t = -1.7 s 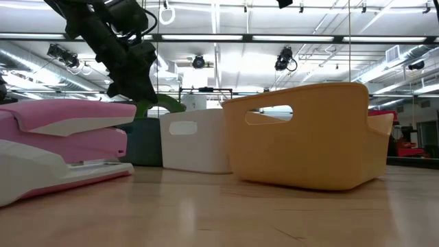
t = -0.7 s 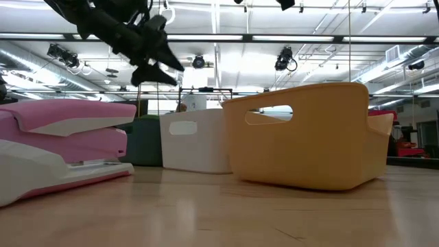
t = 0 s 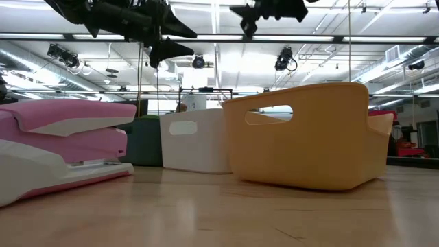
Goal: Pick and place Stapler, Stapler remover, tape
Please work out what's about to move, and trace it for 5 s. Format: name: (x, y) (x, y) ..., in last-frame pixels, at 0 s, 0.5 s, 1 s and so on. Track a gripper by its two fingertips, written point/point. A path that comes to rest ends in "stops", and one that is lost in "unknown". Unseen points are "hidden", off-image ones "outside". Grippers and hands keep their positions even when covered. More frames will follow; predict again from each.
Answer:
robot's left gripper: (194, 51)/(197, 36) (194, 51)/(197, 37) (192, 35)/(195, 25) (191, 23)/(194, 15) stops
robot's right gripper: outside/(230, 5) (242, 37)/(240, 45) (256, 63)/(255, 67) (268, 75)/(265, 77) (284, 122)/(278, 122) (287, 143)/(280, 141) (283, 144)/(277, 142) (283, 158)/(278, 155) (285, 158)/(280, 156) (290, 163)/(284, 160) (287, 162)/(284, 161)

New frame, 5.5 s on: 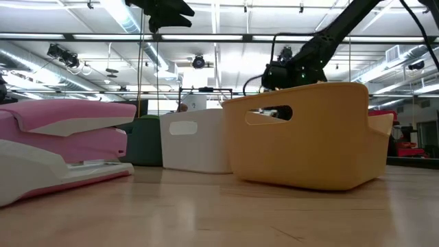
green tape roll: hidden (257, 94) (258, 77) (258, 48) (258, 19) (255, 0) hidden hidden hidden hidden hidden
robot's left gripper: (191, 24)/(194, 14) (191, 23)/(194, 14) (191, 23)/(194, 14) (191, 23)/(194, 14) (191, 23)/(194, 14) (191, 23)/(194, 14) (194, 17)/(196, 7) outside outside outside outside
robot's right gripper: (279, 153)/(277, 152) (259, 106)/(258, 105) (257, 81)/(256, 81) (256, 43)/(257, 44) (251, 11)/(251, 13) outside outside outside outside stops

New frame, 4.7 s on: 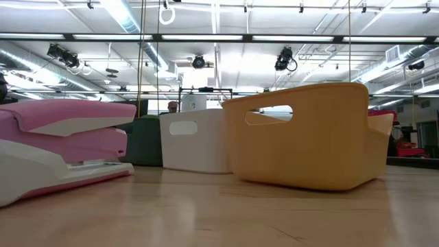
robot's left gripper: outside outside outside outside outside outside outside outside outside outside (228, 3)/outside

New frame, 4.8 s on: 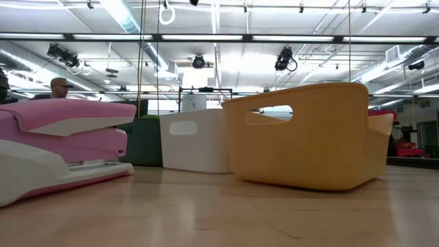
green tape roll: hidden hidden (192, 49) (183, 75) (167, 99) (164, 108) hidden hidden hidden hidden hidden
robot's left gripper: outside (207, 29)/(211, 25) (181, 50)/(185, 48) (168, 77)/(172, 77) (154, 95)/(158, 96) (154, 96)/(159, 98) (155, 95)/(164, 99) (154, 95)/(162, 96) (154, 65)/(161, 63) (135, 54)/(138, 52) (158, 58)/(161, 52)

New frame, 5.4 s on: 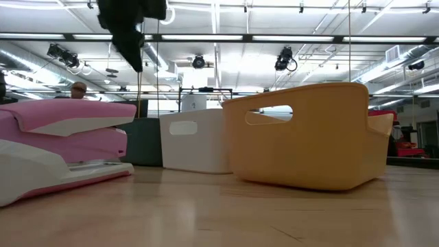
robot's left gripper: (140, 70)/(137, 60) (94, 77)/(76, 65) (74, 75)/(49, 60) (42, 86)/(3, 72) (9, 141)/outside outside outside outside outside outside outside

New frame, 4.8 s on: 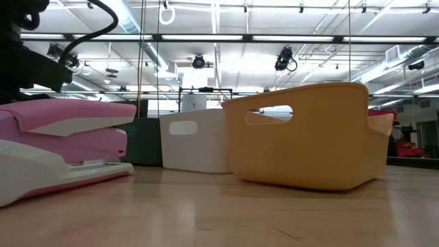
pink tape roll: hidden hidden hidden (28, 85) (98, 80) (142, 84) (155, 100) (163, 113) (172, 116) (178, 115) hidden
robot's left gripper: outside outside outside (61, 106)/(49, 102) (128, 88)/(124, 85) (149, 93)/(148, 92) (168, 98)/(167, 98) (168, 115)/(166, 116) (169, 116)/(170, 117) (170, 116)/(173, 116) (168, 117)/(176, 116)

